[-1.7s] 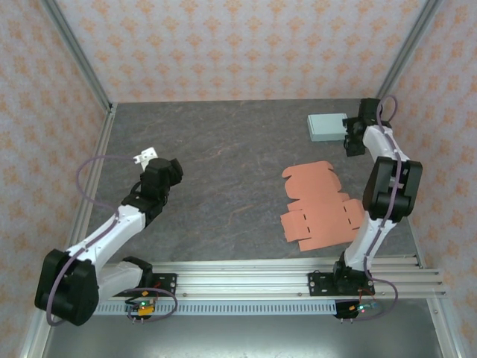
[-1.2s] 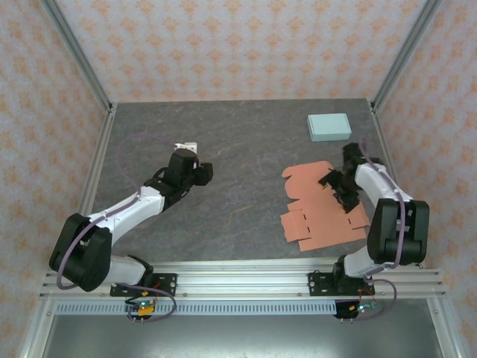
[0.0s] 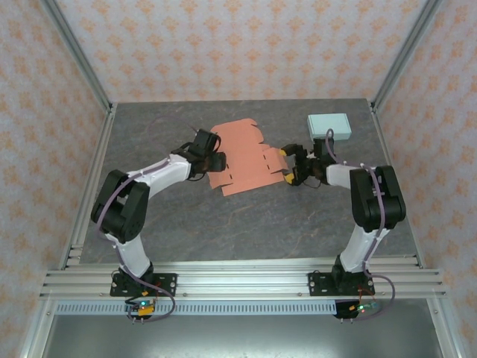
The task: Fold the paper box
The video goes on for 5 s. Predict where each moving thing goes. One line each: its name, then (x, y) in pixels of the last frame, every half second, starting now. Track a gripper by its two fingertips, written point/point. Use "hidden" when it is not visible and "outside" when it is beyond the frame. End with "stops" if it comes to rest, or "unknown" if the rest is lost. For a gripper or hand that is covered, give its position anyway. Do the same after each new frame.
salmon paper box: (244, 158) (243, 155) (241, 153) (241, 140) (232, 140) (225, 166) (225, 179) (225, 179) (222, 177) (225, 179) (228, 181)
robot's left gripper: (205, 161)/(220, 161) (195, 165)/(211, 164) (198, 169)/(214, 167) (193, 145)/(208, 138) (153, 148)/(167, 136) (136, 153)/(149, 139) (156, 159)/(169, 146) (171, 165)/(184, 153) (183, 165)/(197, 157) (183, 177)/(194, 173) (190, 174)/(190, 174)
robot's right gripper: (280, 154)/(284, 174) (285, 148)/(285, 167) (280, 153)/(280, 158) (276, 135)/(276, 135) (250, 108)/(250, 108) (262, 169)/(265, 164) (280, 163)/(290, 173) (261, 162)/(270, 170) (262, 172)/(262, 172) (256, 158)/(256, 158) (254, 153)/(261, 153)

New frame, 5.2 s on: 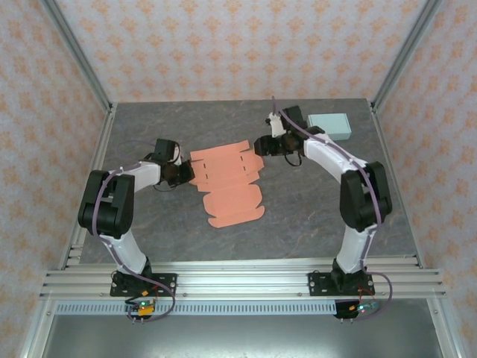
salmon paper box: (229, 182) (242, 176) (250, 172) (251, 173) (261, 180) (260, 173) (259, 170) (259, 168) stops
robot's left gripper: (192, 176)/(192, 176) (209, 166)/(209, 166) (214, 158)/(214, 158) (215, 158)/(216, 159) (208, 153)/(216, 153) (217, 152)/(225, 153) (221, 159)/(228, 161) (217, 164)/(225, 165) (215, 171)/(223, 173) (215, 168)/(223, 170) (214, 161)/(222, 163)
robot's right gripper: (256, 149)/(268, 149) (265, 112)/(278, 131) (241, 121)/(248, 145) (248, 138)/(250, 142) (250, 150)/(251, 151) (247, 142)/(247, 143) (245, 146)/(246, 148) (247, 153)/(247, 153) (252, 140)/(252, 140) (252, 135)/(252, 135) (248, 140)/(248, 140)

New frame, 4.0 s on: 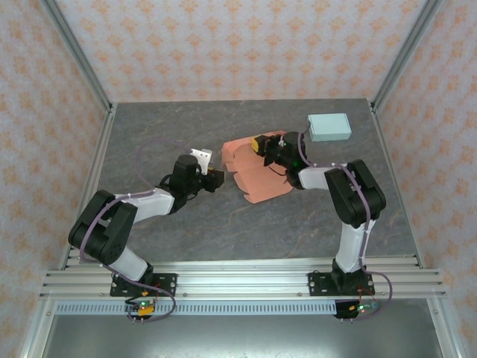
salmon paper box: (259, 166) (258, 166) (256, 166) (256, 166) (258, 167) (262, 169) (267, 170) (270, 174) (272, 177) stops
robot's left gripper: (215, 171)/(223, 173) (215, 168)/(223, 170) (214, 161)/(222, 163) (192, 166)/(202, 167) (208, 159)/(217, 161) (219, 161)/(227, 164) (227, 167)/(235, 171) (230, 166)/(238, 169) (235, 166)/(243, 170) (242, 167)/(250, 171) (245, 165)/(251, 168)
robot's right gripper: (252, 140)/(252, 140) (252, 135)/(252, 135) (248, 140)/(248, 140) (245, 145)/(245, 145) (244, 147)/(244, 147) (245, 147)/(245, 147) (248, 151)/(248, 151) (252, 150)/(252, 152) (263, 154)/(263, 155) stops

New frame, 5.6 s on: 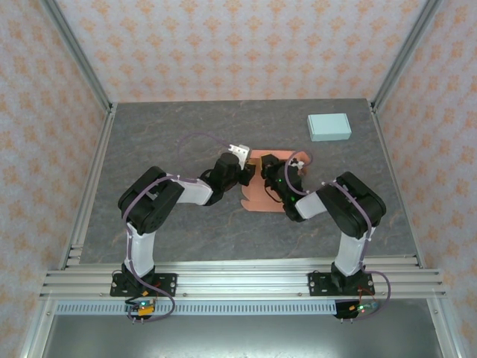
salmon paper box: (273, 178) (264, 179) (254, 190) (253, 195) (257, 195) (257, 196) (250, 195) (236, 182) (233, 176) stops
robot's left gripper: (248, 163)/(253, 165) (245, 162)/(246, 162) (237, 164)/(237, 165) (239, 172)/(240, 173) (243, 171)/(245, 172) (244, 170)/(247, 172) (242, 169)/(243, 169) (222, 163)/(223, 163) stops
robot's right gripper: (262, 155)/(262, 157) (261, 152)/(260, 162) (274, 114)/(281, 125) (258, 162)/(272, 164) (253, 166)/(265, 168) (252, 167)/(263, 169) (256, 164)/(269, 167) (287, 152)/(306, 153) (268, 158)/(279, 153) (252, 164)/(259, 157) (251, 165)/(260, 159)

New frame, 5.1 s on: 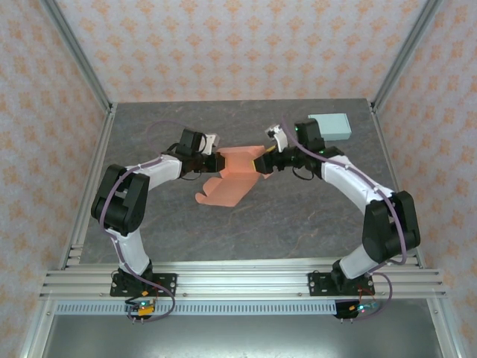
robot's left gripper: (224, 164)/(225, 164) (224, 164)/(225, 164) (222, 164)/(223, 164) (213, 167)/(214, 166) (210, 161)/(212, 160) (212, 164)/(213, 164) (212, 167)/(213, 166) (213, 168)/(214, 168) (219, 162)/(220, 162) stops
robot's right gripper: (252, 164)/(262, 156) (263, 157)/(270, 154) (252, 162)/(258, 159) (248, 161)/(257, 157) (244, 156)/(250, 152) (243, 154)/(251, 150) (244, 149)/(256, 144) (243, 156)/(254, 146) (278, 138)/(288, 131) (264, 162)/(268, 155) (260, 162)/(265, 153)

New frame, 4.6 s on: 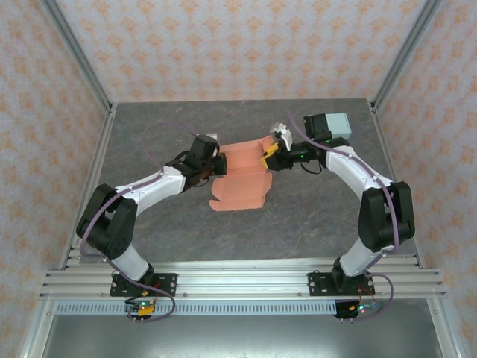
robot's left gripper: (222, 162)/(224, 162) (222, 161)/(223, 160) (225, 160)/(227, 160) (225, 157)/(226, 158) (221, 157)/(222, 157) (218, 158)/(219, 158) (215, 161)/(217, 161) (216, 162)/(217, 161) (218, 162)/(219, 162) (218, 161)/(220, 160) (222, 150)/(224, 151)
robot's right gripper: (261, 161)/(264, 155) (263, 161)/(269, 151) (280, 152)/(287, 143) (263, 166)/(267, 158) (255, 160)/(264, 152) (251, 156)/(259, 152) (251, 150)/(257, 148) (255, 146)/(256, 146) (252, 151)/(265, 150) (264, 150)/(281, 142) (263, 175)/(272, 160)

